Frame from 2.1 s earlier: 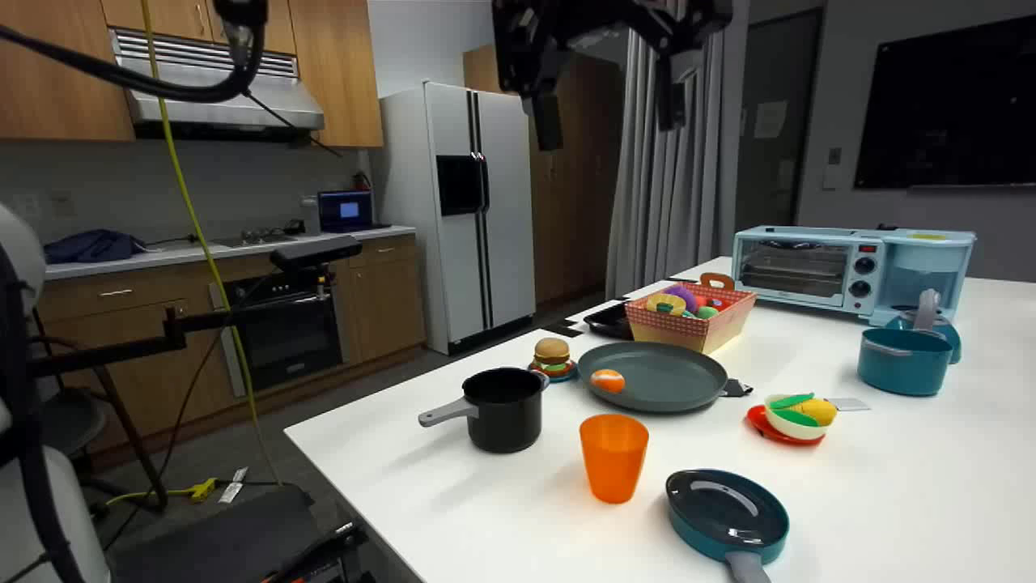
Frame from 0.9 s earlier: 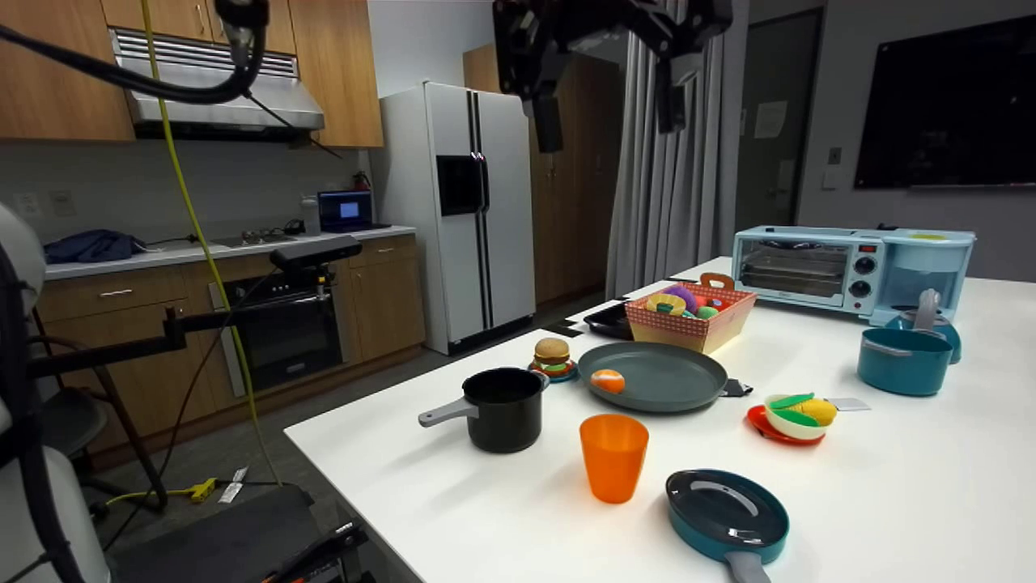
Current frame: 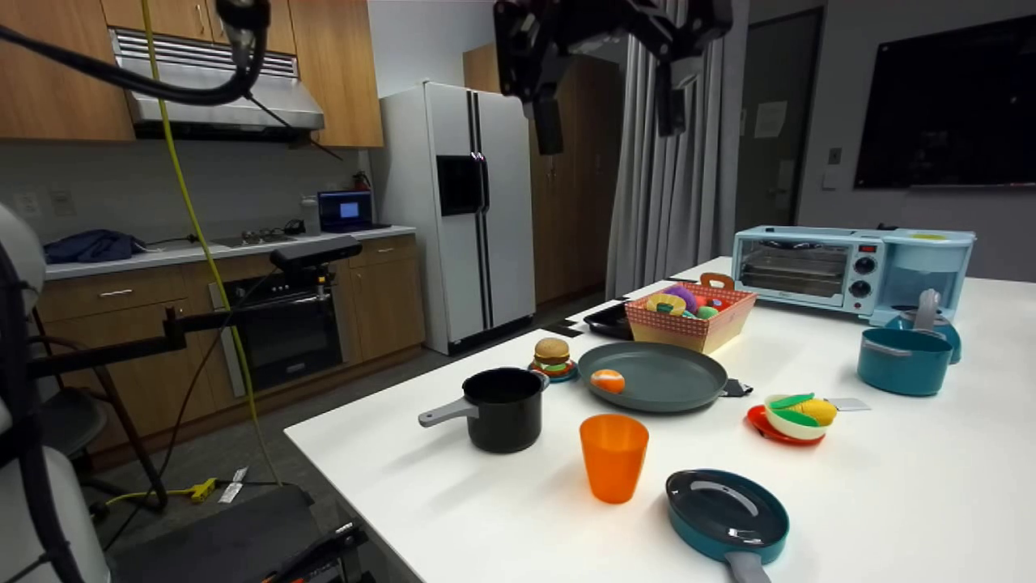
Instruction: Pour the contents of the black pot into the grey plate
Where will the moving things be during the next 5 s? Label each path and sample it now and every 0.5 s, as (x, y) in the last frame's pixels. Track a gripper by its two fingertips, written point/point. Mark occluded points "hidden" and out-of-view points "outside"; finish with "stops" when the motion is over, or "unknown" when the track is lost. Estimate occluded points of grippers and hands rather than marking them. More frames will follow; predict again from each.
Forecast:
gripper: (665, 136)/(556, 154) (741, 101)/(615, 126) (849, 111)/(719, 131) (861, 109)/(731, 130) (833, 133)/(711, 151) (724, 203)/(625, 207) (599, 268)/(518, 260) (522, 307)/(453, 291) (508, 325)/(442, 304) (501, 335)/(441, 311) (447, 364)/(402, 327)

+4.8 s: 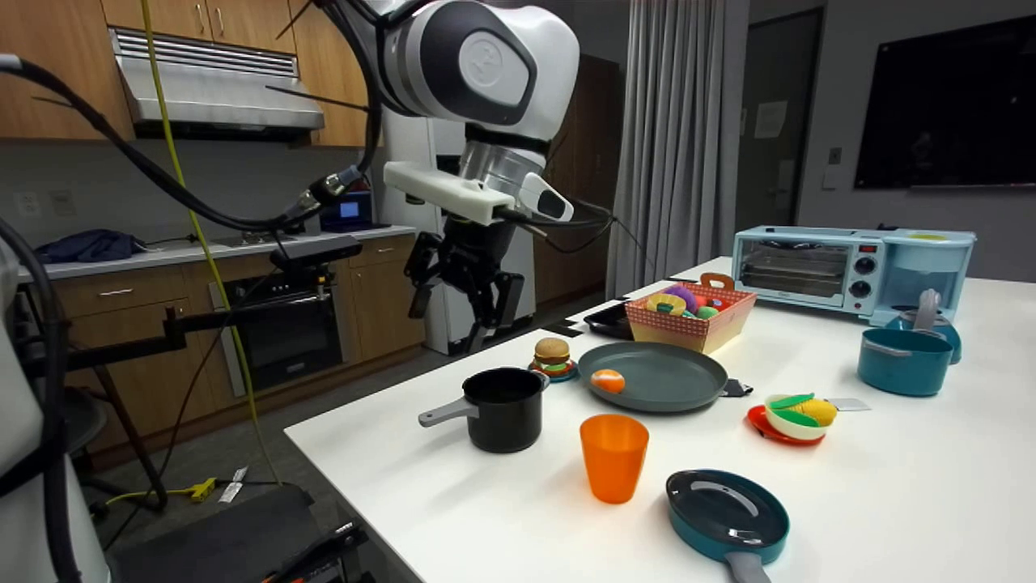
gripper: (469, 351)/(419, 319) (435, 376)/(393, 336) (489, 409)/(436, 384) (495, 426)/(439, 408) (486, 405)/(434, 390) (466, 405)/(425, 380) (451, 408)/(421, 380) (465, 425)/(434, 400) stops

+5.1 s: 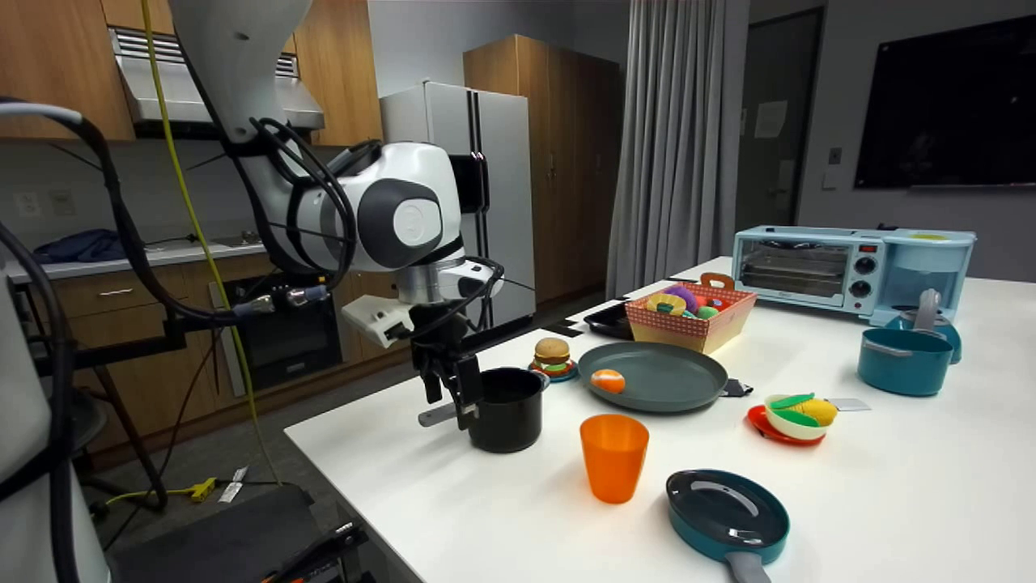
black pot with grey handle: (499, 408) (499, 408) (497, 408) (492, 406) (487, 405) (544, 379) (601, 354) (649, 332) (674, 318) (715, 288) (739, 266)
gripper: (465, 424)/(437, 400) (453, 415)/(427, 390) (442, 417)/(425, 401) (433, 416)/(425, 408) (431, 416)/(424, 408) (434, 412)/(427, 405) (506, 379)/(497, 372) (610, 348)/(596, 343) (640, 333)/(625, 331) (690, 295)/(674, 302) (717, 270)/(703, 284)

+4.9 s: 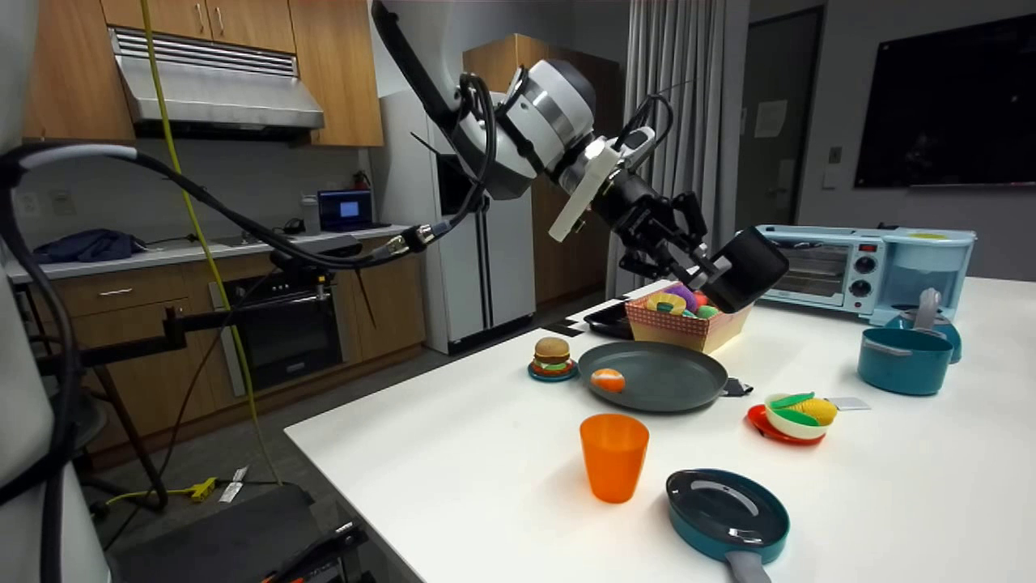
black pot with grey handle: (740, 270) (736, 254) (738, 243) (743, 236) (738, 233) (745, 224) (739, 217) (733, 214) (728, 216) (724, 232) (721, 277)
yellow toy fry: hidden hidden hidden hidden (693, 308) (678, 371) (675, 384) stops
yellow toy fry: hidden hidden hidden hidden (686, 298) (669, 363) (665, 376) stops
gripper: (712, 277)/(697, 289) (718, 251)/(708, 269) (724, 233)/(717, 252) (730, 220)/(728, 239) (727, 213)/(728, 231) (731, 202)/(734, 221) (725, 207)/(728, 226) (713, 191)/(719, 208) (706, 181)/(714, 198) (701, 228)/(704, 247) (702, 278)/(697, 297)

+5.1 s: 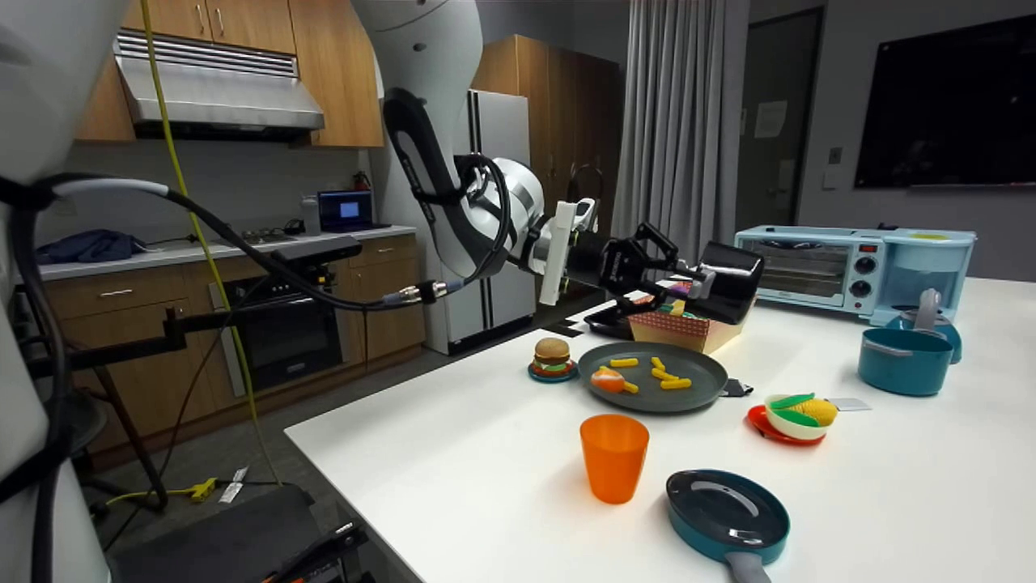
black pot with grey handle: (720, 283) (700, 281) (644, 296) (588, 341) (565, 357) (551, 372) (531, 393) (523, 392) stops
gripper: (703, 282)/(696, 300) (678, 288)/(666, 301) (624, 311)/(610, 317) (565, 366)/(551, 364) (541, 378)/(526, 374) (530, 392)/(514, 388) (509, 414)/(493, 409) (502, 414)/(479, 407) (509, 415)/(457, 400) (514, 402)/(462, 380) (514, 367)/(462, 347)

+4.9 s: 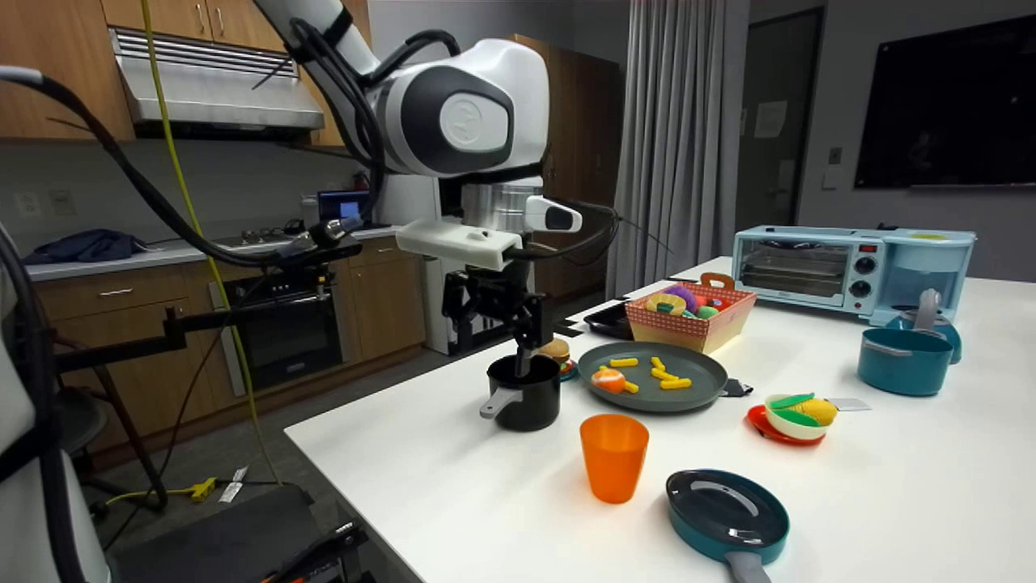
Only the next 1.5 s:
gripper: (519, 372)/(467, 352) (463, 322)/(414, 312) (423, 294)/(378, 290) (423, 294)/(378, 290)

